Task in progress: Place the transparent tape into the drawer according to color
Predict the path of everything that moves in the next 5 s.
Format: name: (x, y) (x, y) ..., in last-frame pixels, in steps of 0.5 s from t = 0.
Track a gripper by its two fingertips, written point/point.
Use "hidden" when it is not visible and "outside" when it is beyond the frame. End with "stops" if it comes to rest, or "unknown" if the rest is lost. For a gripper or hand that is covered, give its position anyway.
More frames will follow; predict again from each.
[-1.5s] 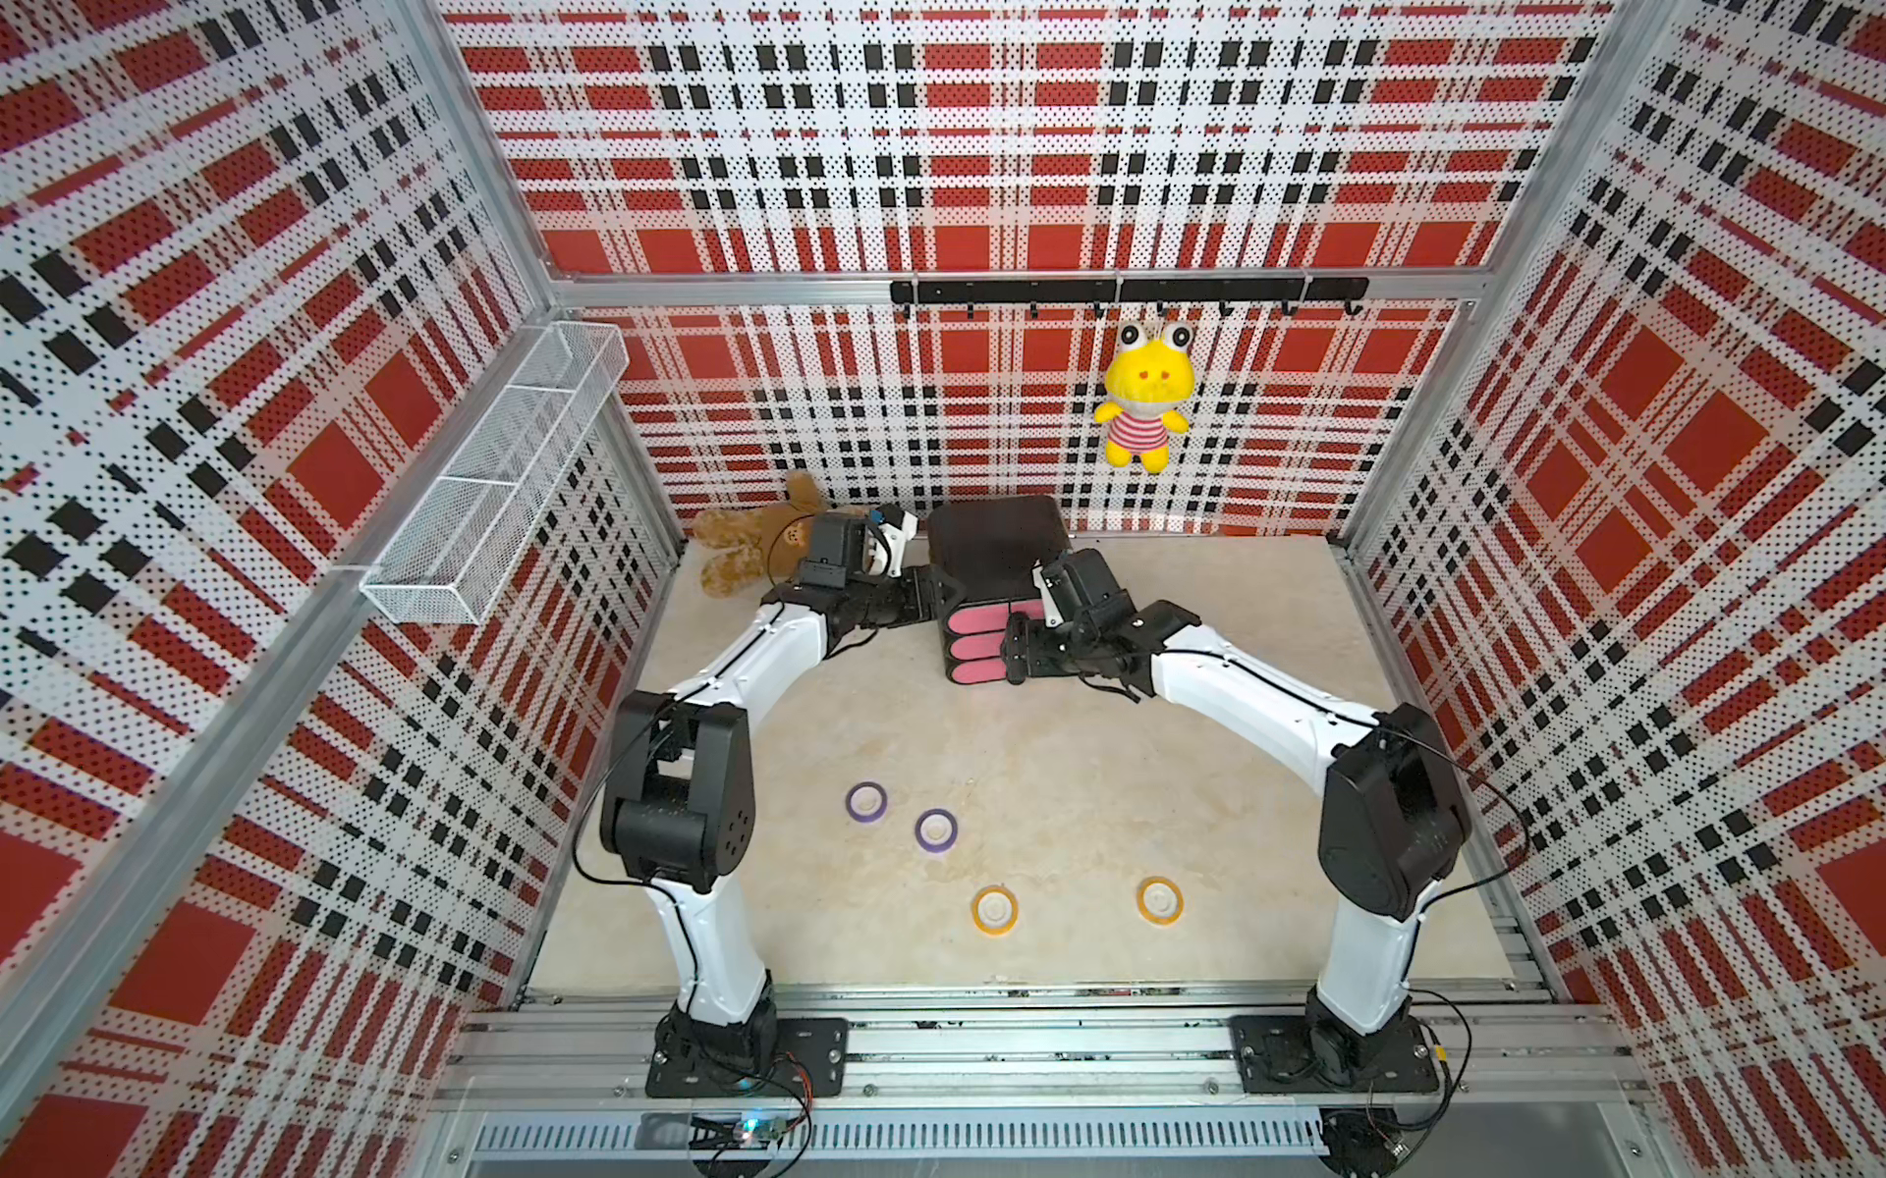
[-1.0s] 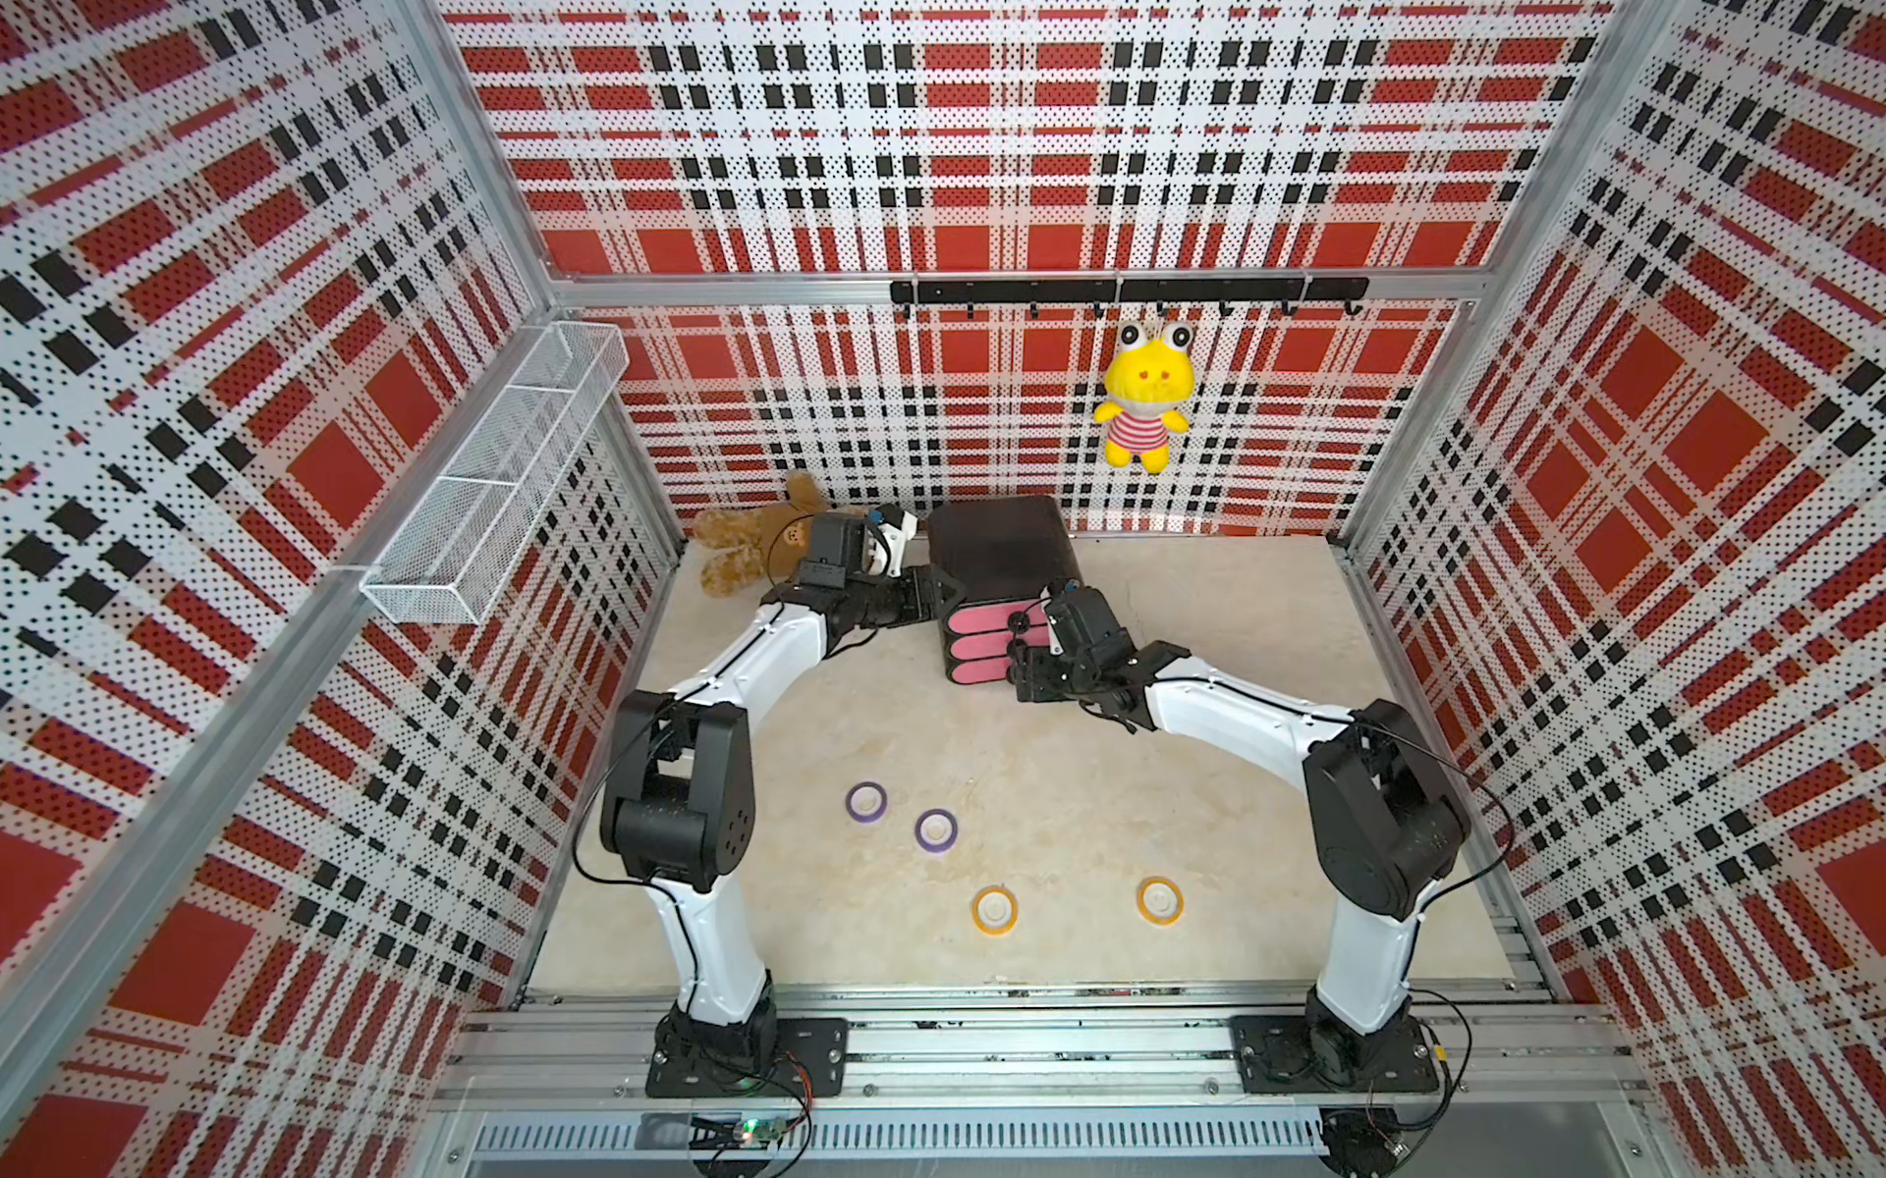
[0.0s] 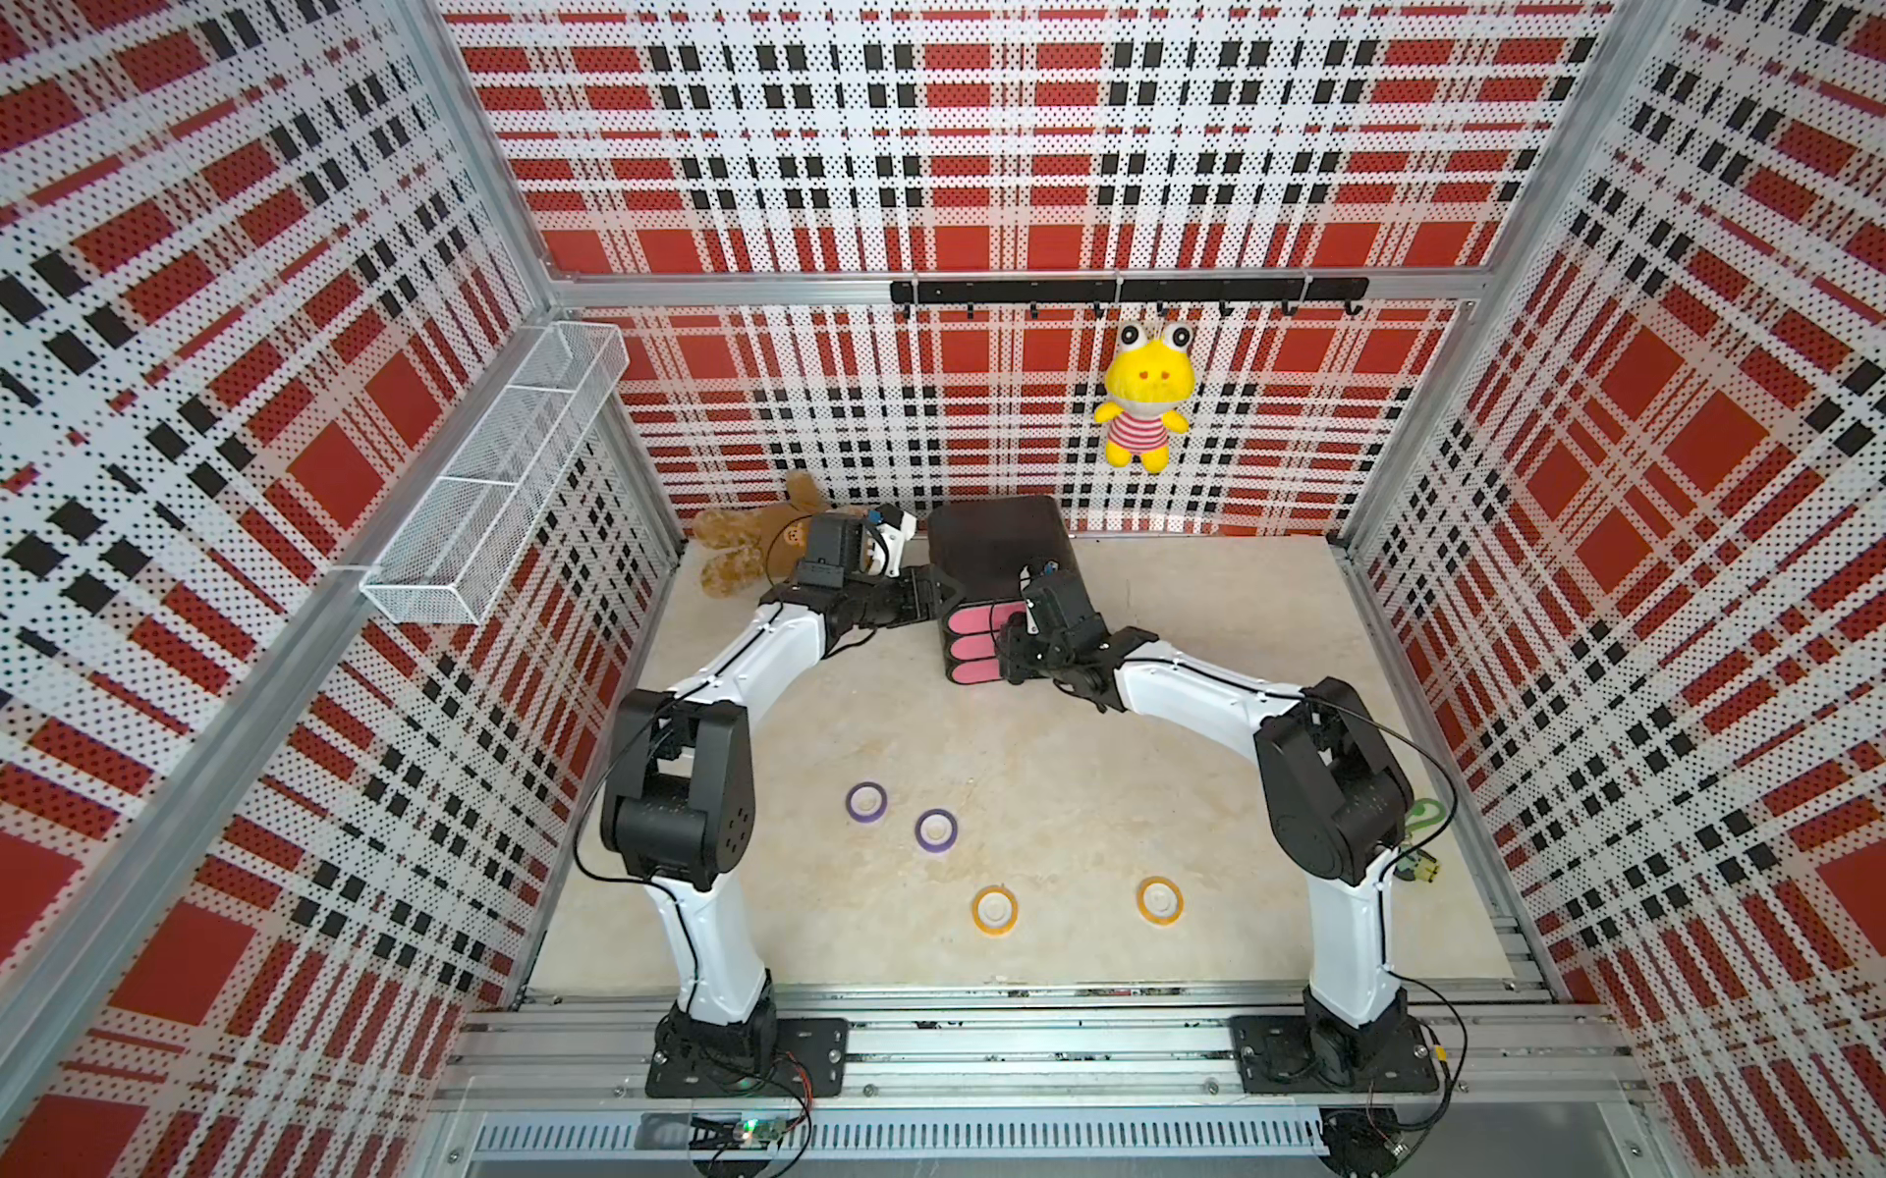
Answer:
pink drawer with black knob: (1005, 621) (1005, 621) (1005, 621) (1007, 627) (1013, 639) (1018, 654) stops
robot's left gripper: (939, 600)/(967, 594) (939, 599)/(968, 593) (940, 598)/(968, 592) (940, 597)/(968, 591) (940, 597)/(968, 591) (940, 597)/(968, 591) (940, 597)/(968, 591) (939, 599)/(971, 593) (933, 606)/(970, 597) (894, 618)/(947, 604) (873, 747)/(943, 730)
robot's right gripper: (994, 646)/(1028, 646) (994, 646)/(1027, 646) (1004, 647)/(1028, 647) (1006, 649)/(1027, 650) (1010, 670)/(1031, 671) (1014, 690)/(1035, 690) (1010, 694)/(1047, 694) (1004, 684)/(1058, 684) (1018, 692)/(1078, 691) (1043, 701)/(1104, 697) (1054, 709)/(1115, 702)

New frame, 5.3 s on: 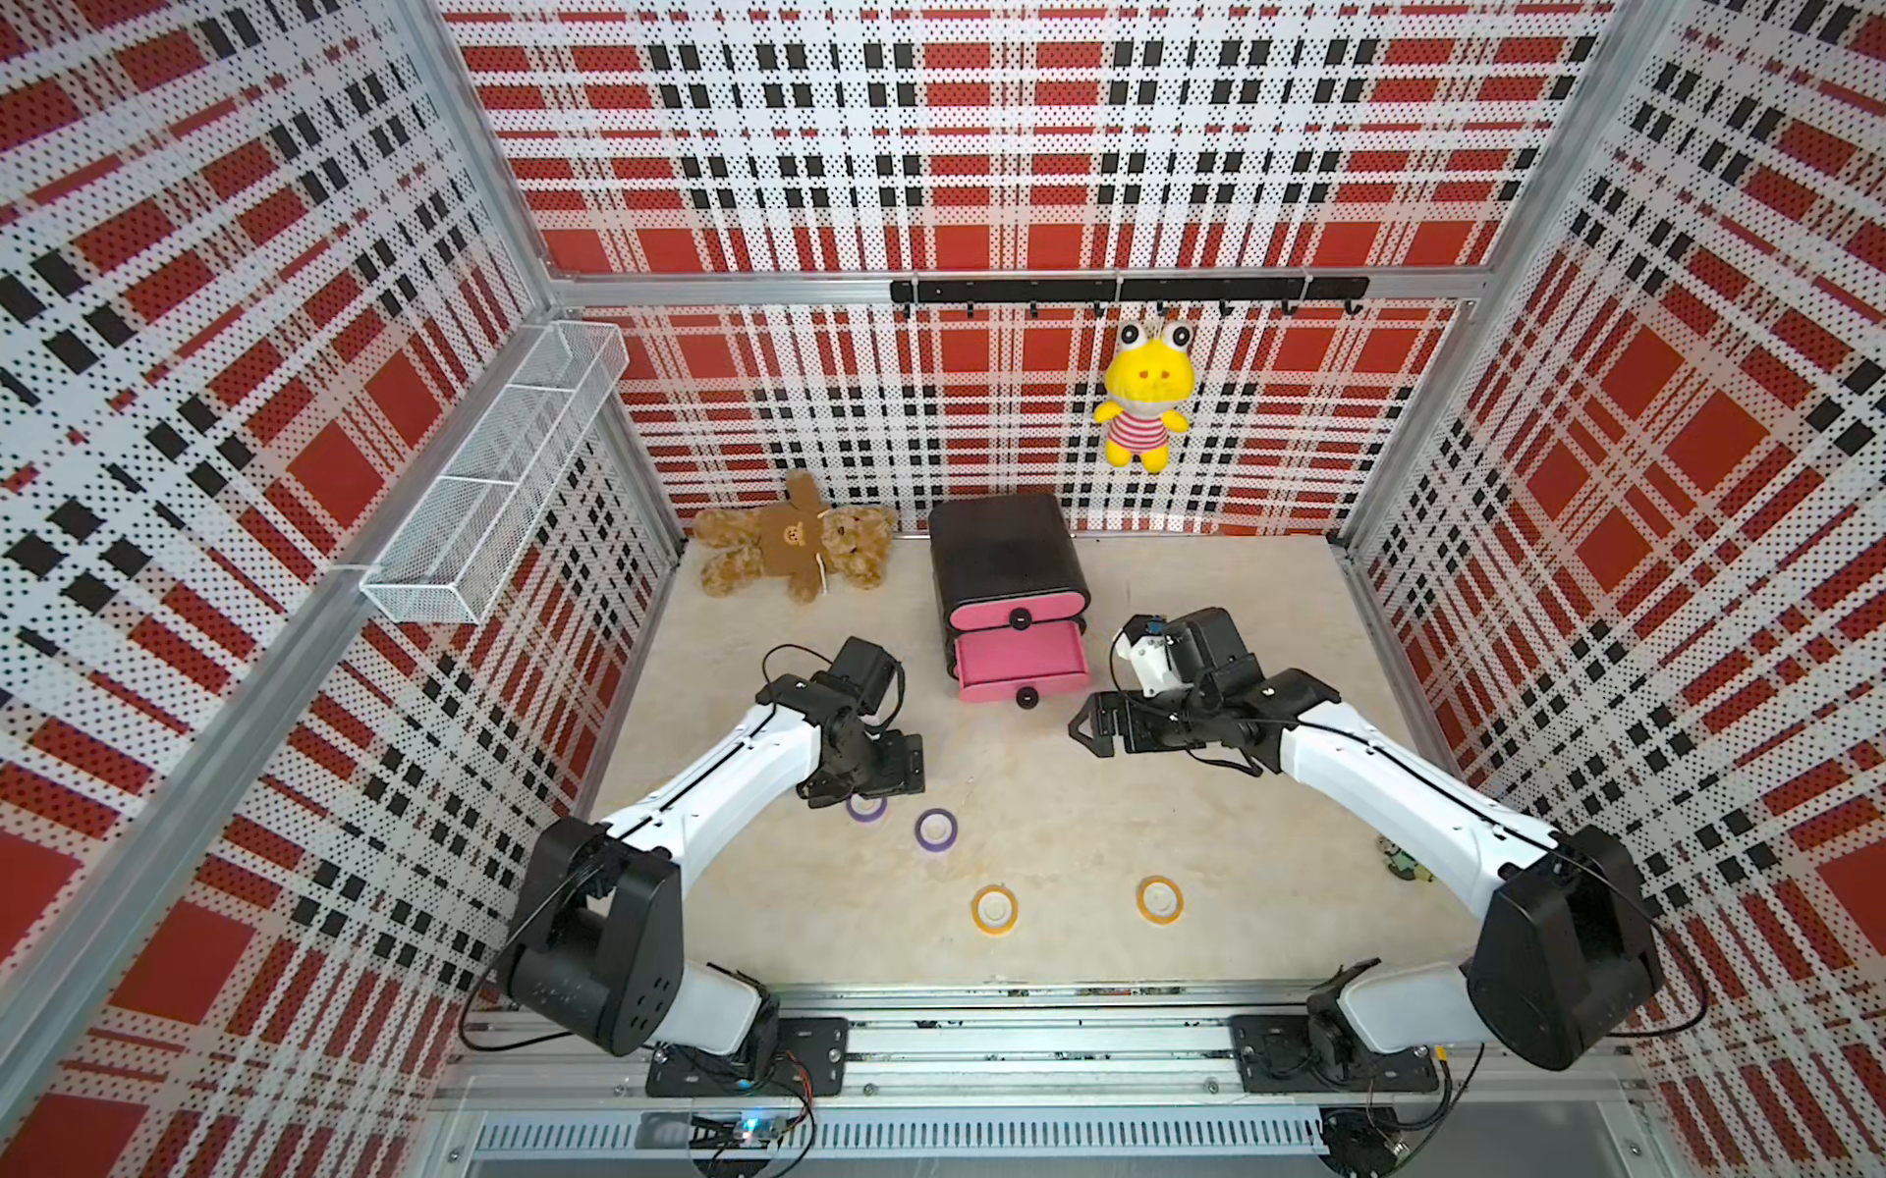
robot's left gripper: (848, 794)/(917, 783) (829, 810)/(892, 797) (840, 805)/(898, 798) (841, 804)/(897, 800) (855, 794)/(910, 791) (849, 796)/(910, 793) (844, 821)/(902, 819) (845, 826)/(900, 824) (850, 827)/(889, 826) (852, 824)/(892, 823) (864, 786)/(904, 785)

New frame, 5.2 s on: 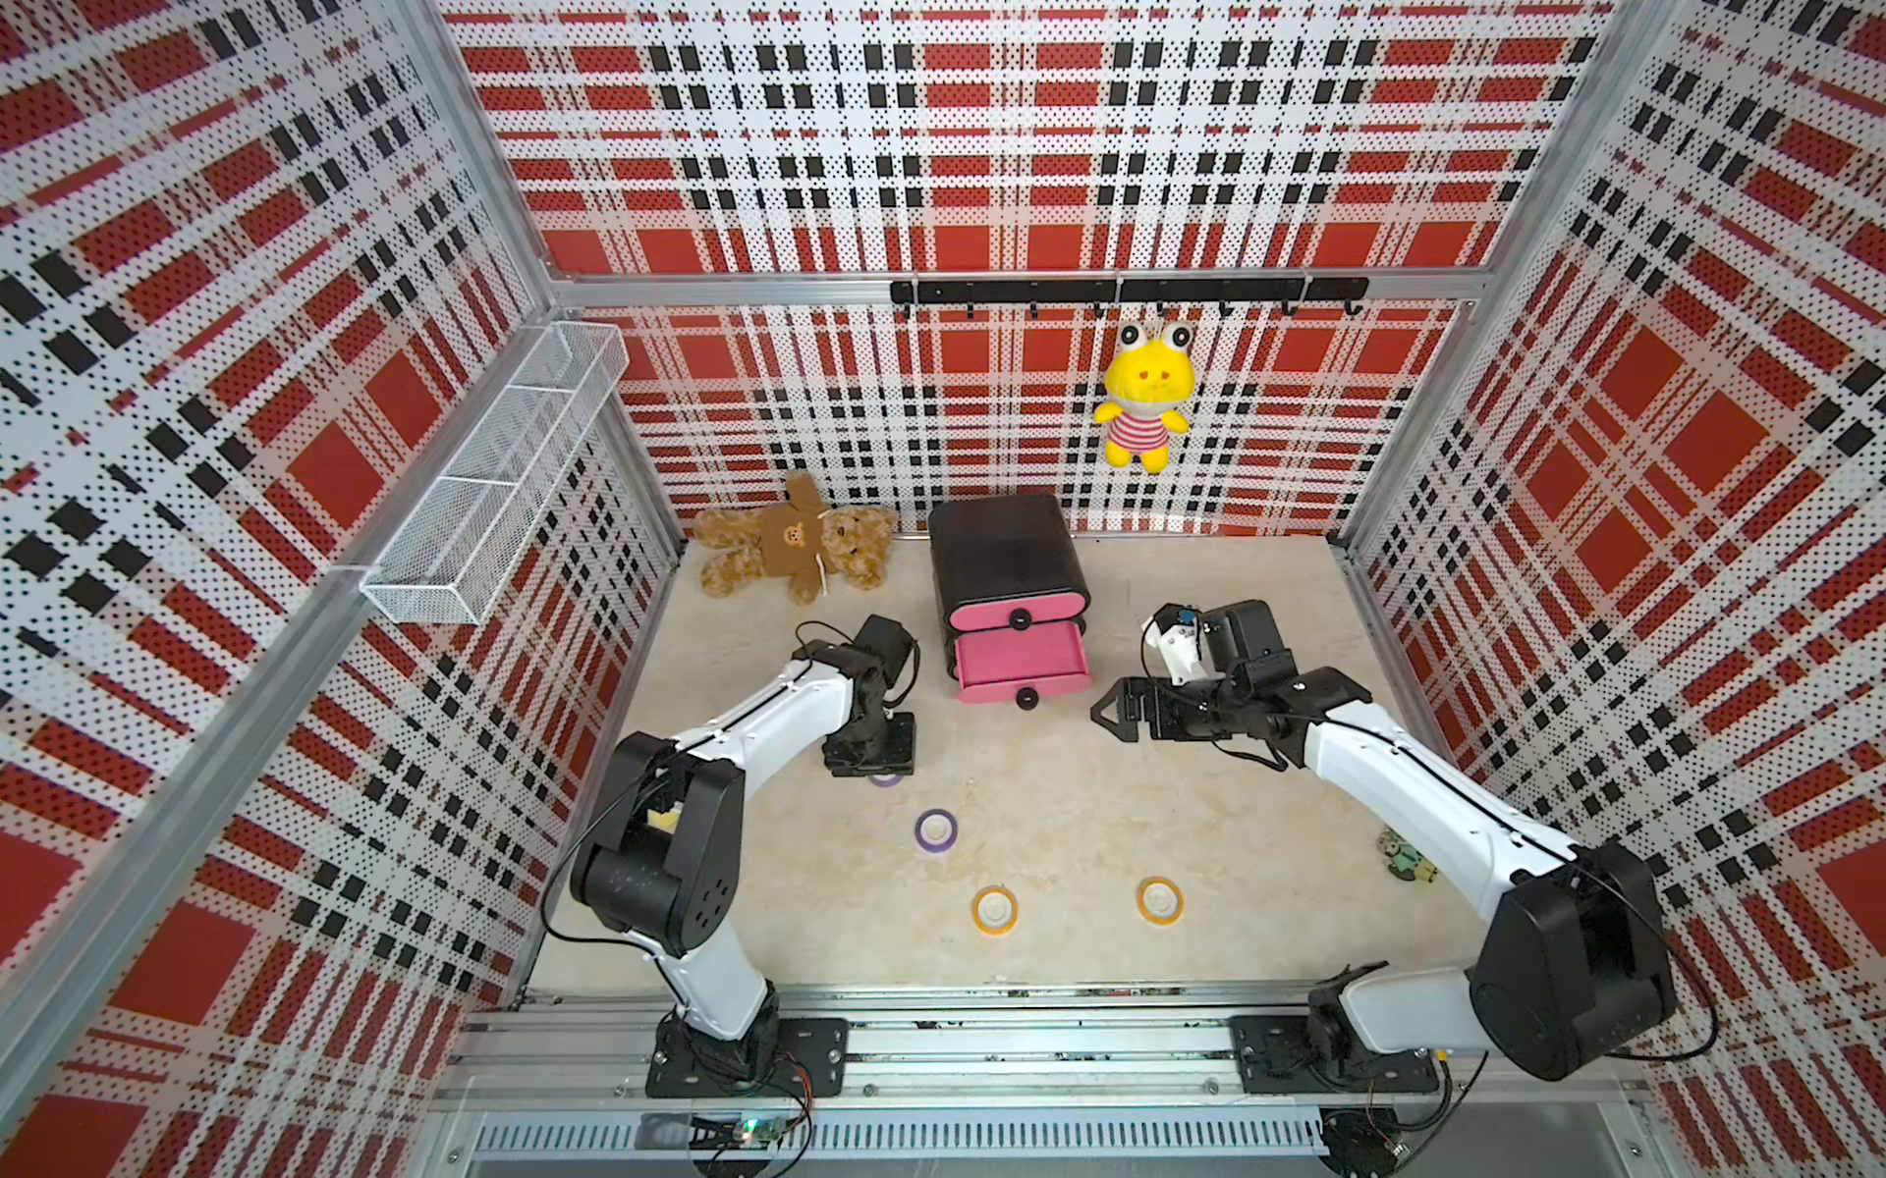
purple tape ring: (884, 766) (893, 724) hidden hidden hidden (1008, 674) hidden (1008, 677) stops
robot's left gripper: (866, 772)/(906, 770) (874, 729)/(915, 728) (923, 687)/(963, 685) (974, 657)/(1014, 656) (987, 652)/(1026, 652) (976, 648)/(1037, 648) (973, 623)/(1049, 626) (942, 746)/(1021, 751) (913, 831)/(991, 835) (897, 828)/(963, 834) (912, 816)/(974, 825)

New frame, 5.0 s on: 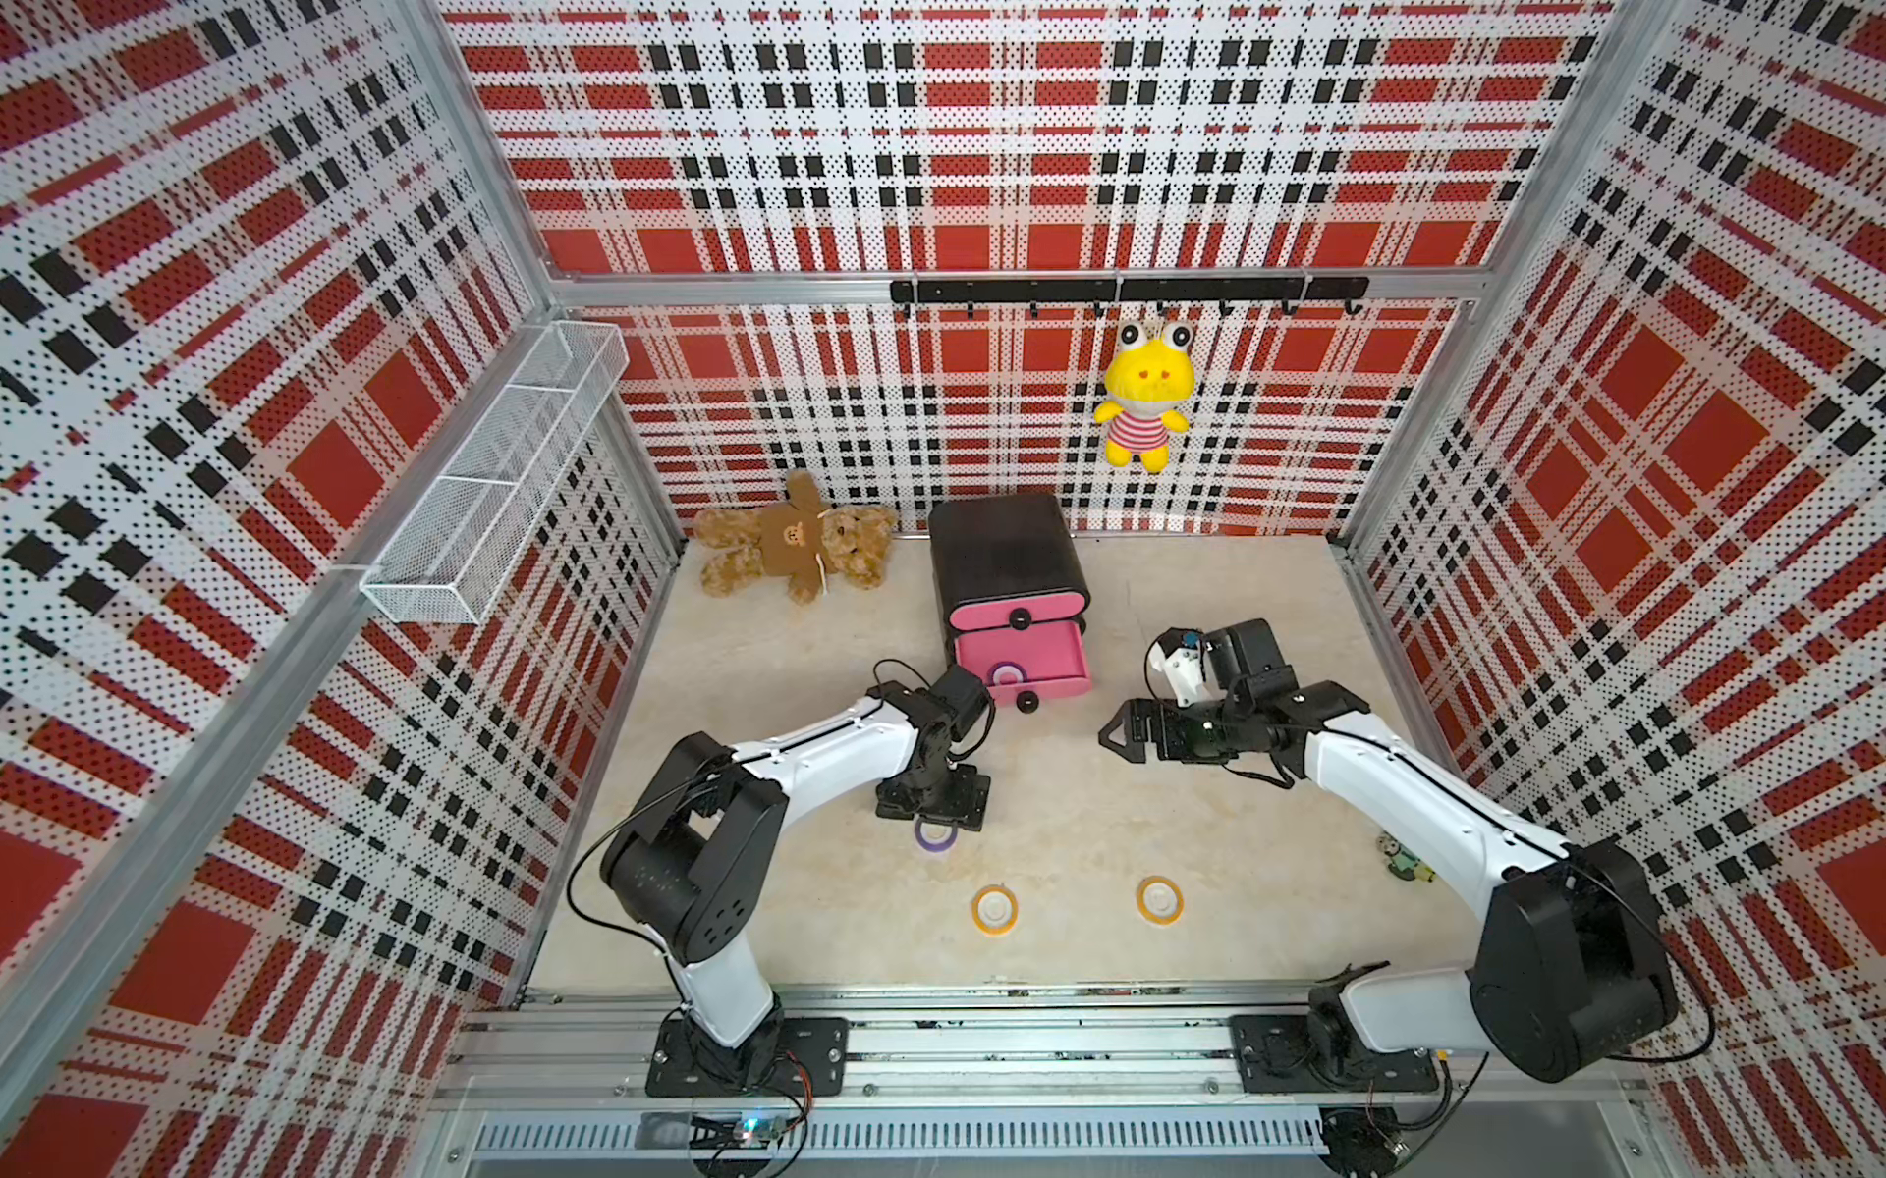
purple tape ring: (937, 830) (937, 830) (934, 830) (932, 830) (941, 816) (954, 780) (969, 732) (986, 687) (993, 669) stops
robot's left gripper: (912, 816)/(974, 825) (909, 819)/(966, 829) (911, 827)/(961, 838) (914, 828)/(956, 838) (920, 818)/(962, 827) (933, 775)/(976, 782) (946, 725)/(991, 730) (970, 660)/(1014, 664) (973, 650)/(1015, 654) (971, 646)/(1026, 651) (975, 615)/(1036, 619)

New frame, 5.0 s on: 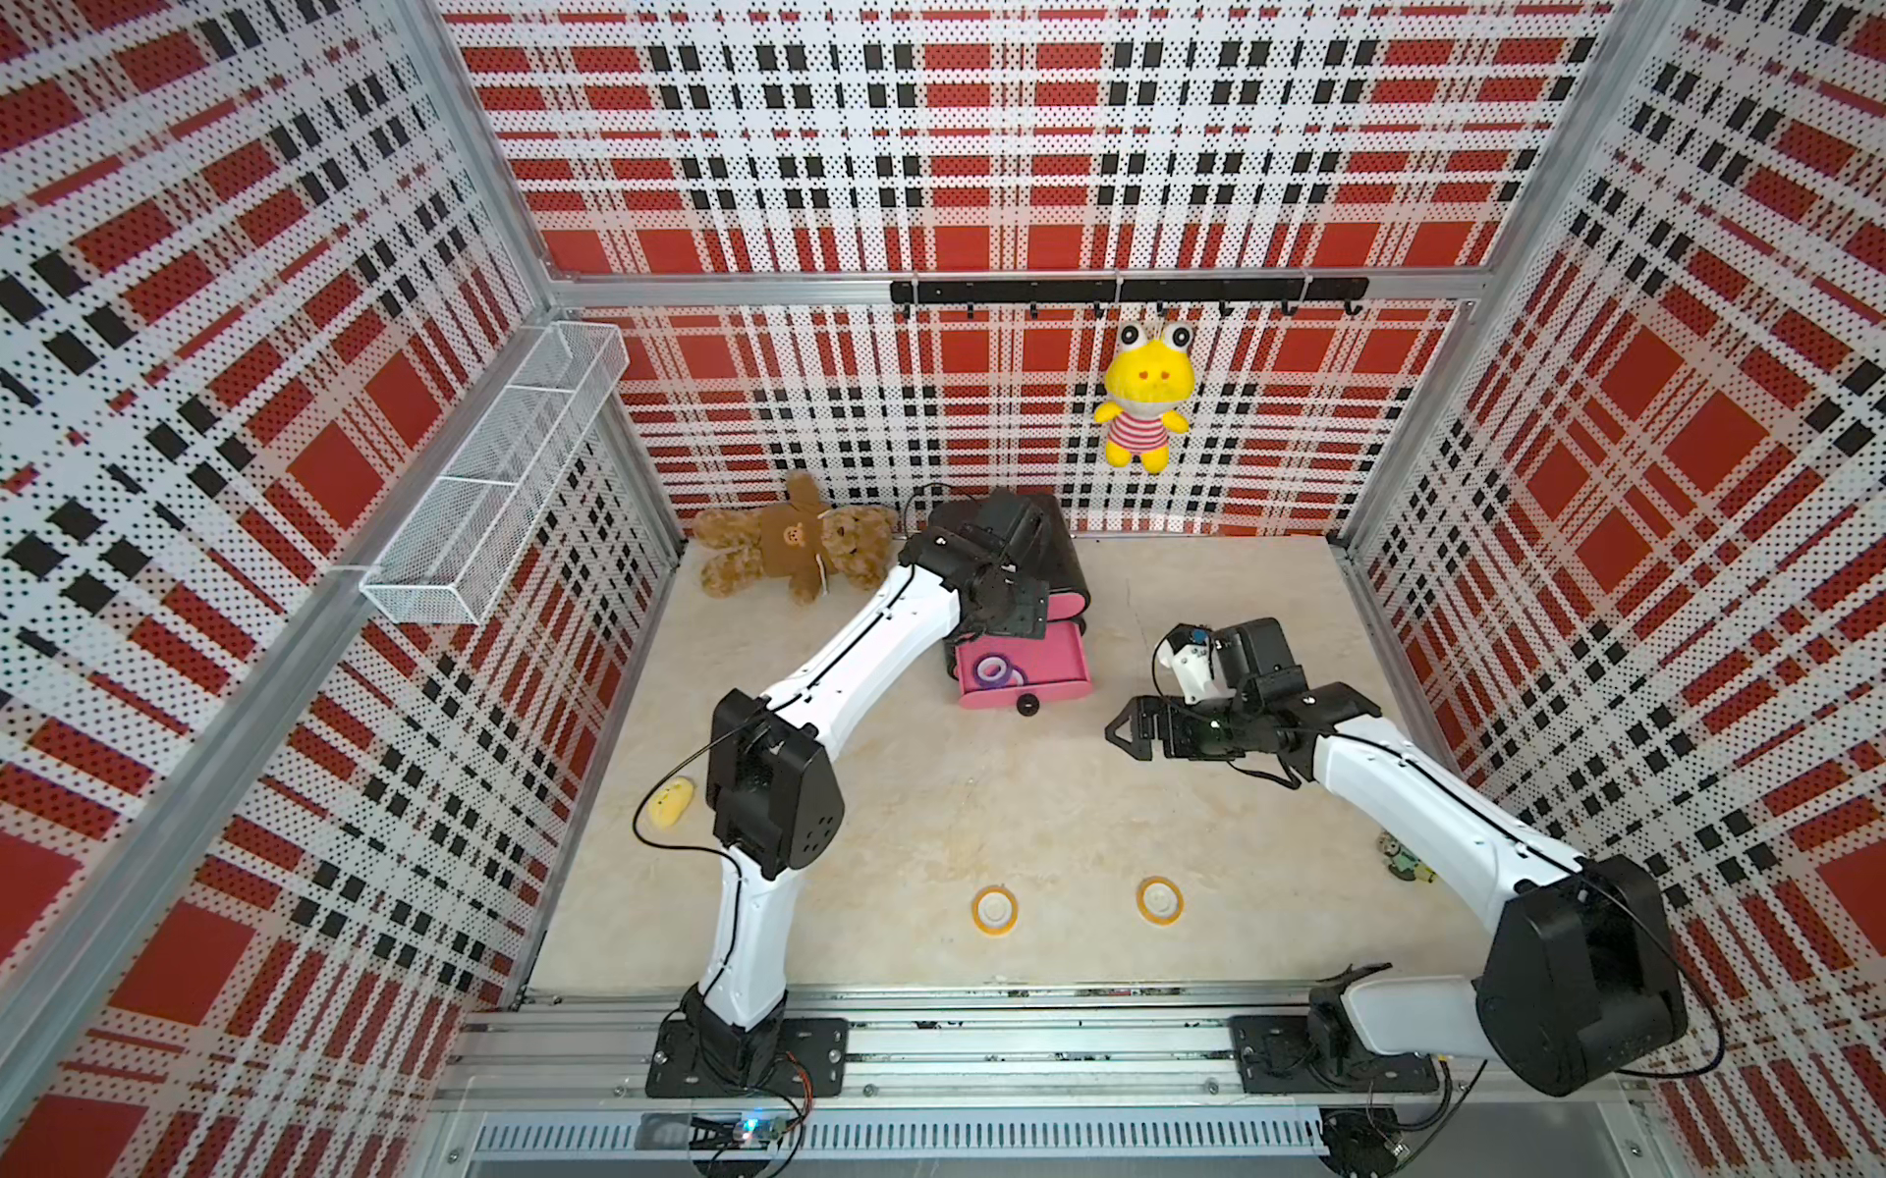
robot's left gripper: (975, 615)/(1036, 619) (938, 564)/(1010, 559) (907, 568)/(972, 554) (917, 581)/(966, 570) (936, 577)/(970, 568) stops
robot's right gripper: (1109, 734)/(1166, 736) (1097, 733)/(1154, 737) (1059, 721)/(1116, 724) (1029, 714)/(1082, 716) (1024, 708)/(1075, 711) (1016, 712)/(1066, 714) (1009, 719)/(1054, 721) (1008, 711)/(1039, 713) (1009, 705)/(1029, 707) (1011, 694)/(1032, 696) (1011, 689)/(1031, 692)

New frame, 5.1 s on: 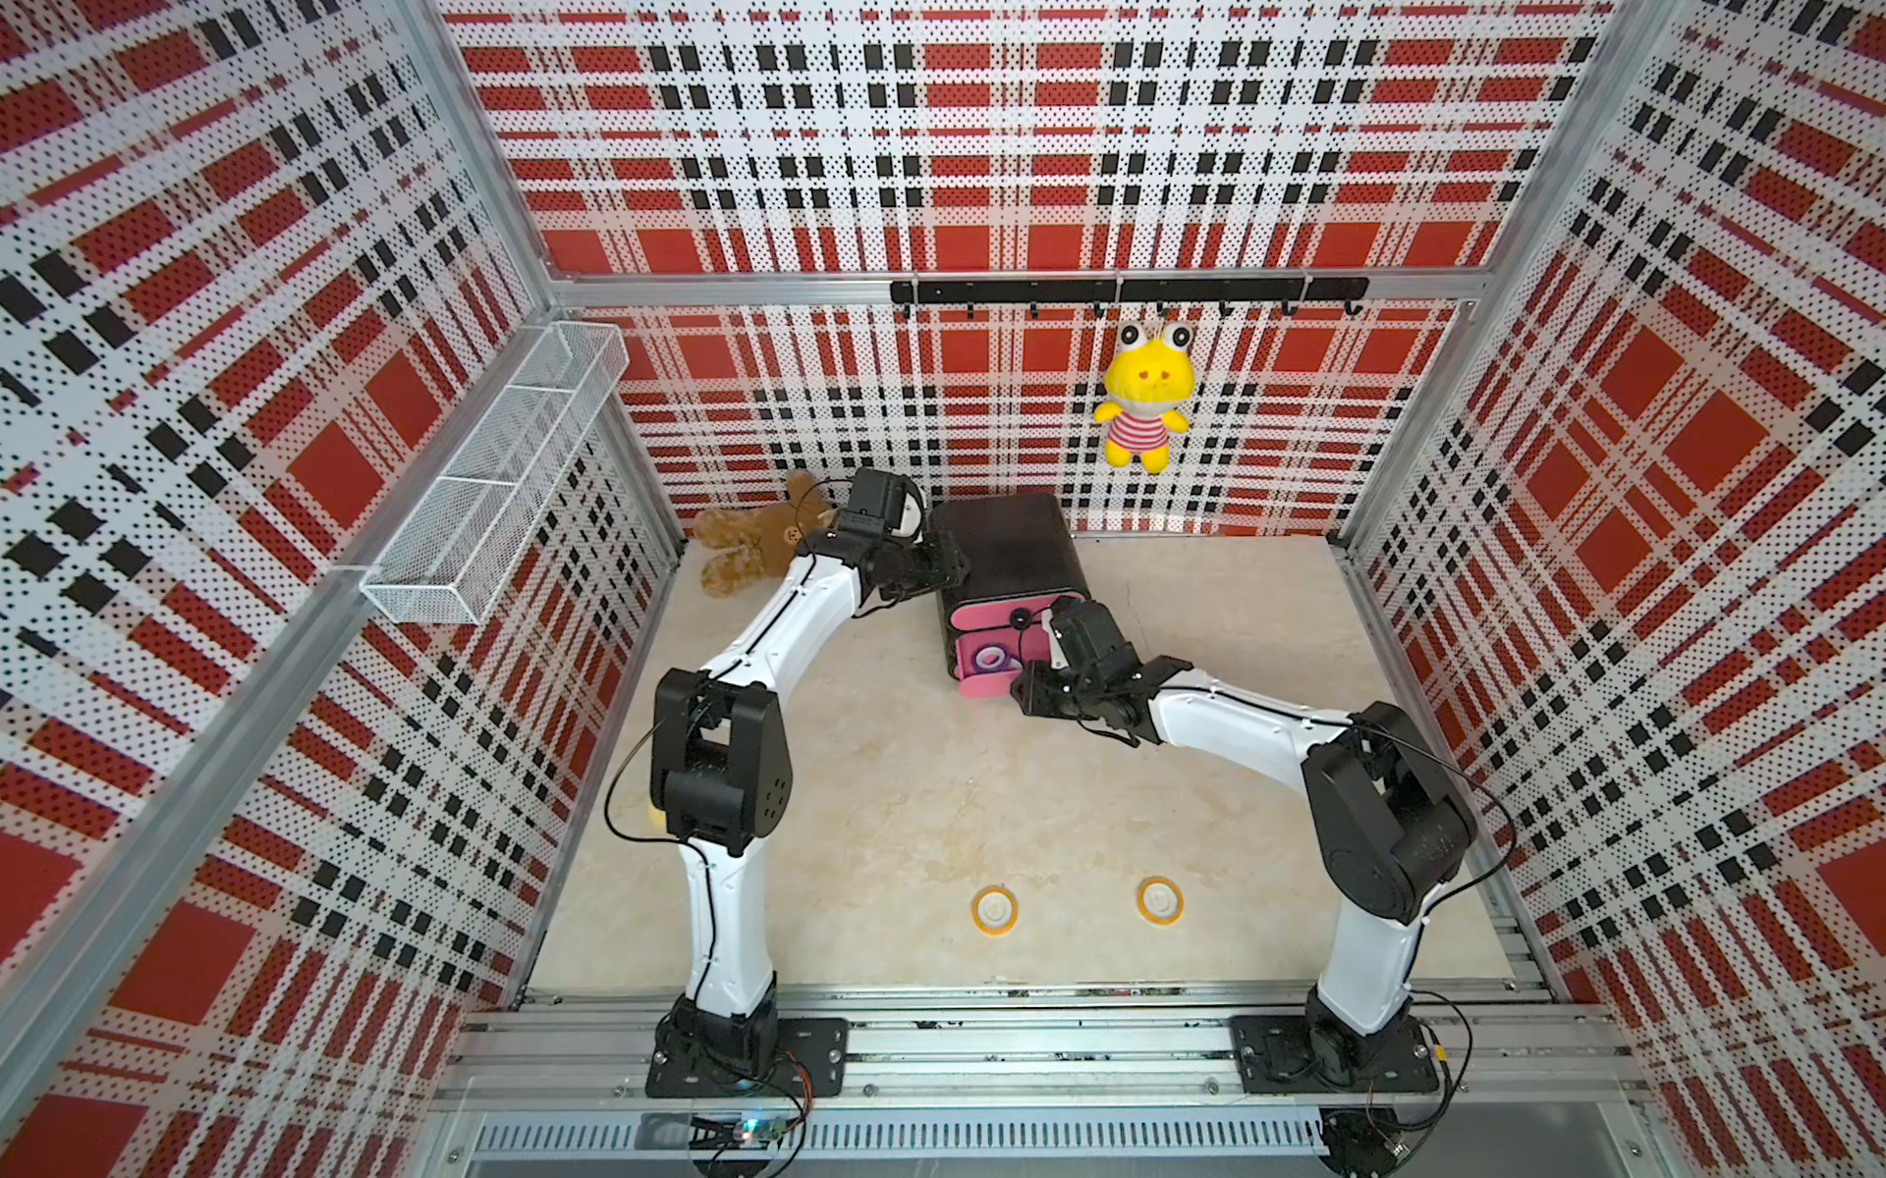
pink drawer with black knob: (1020, 657) (1014, 645) (1011, 639) (1013, 639) (1014, 639) (1014, 639) (1011, 630) stops
robot's right gripper: (1011, 689)/(1031, 692) (1004, 674)/(1033, 677) (989, 639)/(1012, 641) (1004, 657)/(1033, 659) (1005, 671)/(1036, 674) (1004, 687)/(1035, 689) (1001, 668)/(1029, 669) (1005, 663)/(1035, 664) (1014, 659)/(1045, 660) (1008, 641)/(1040, 641) (1010, 636)/(1042, 635)

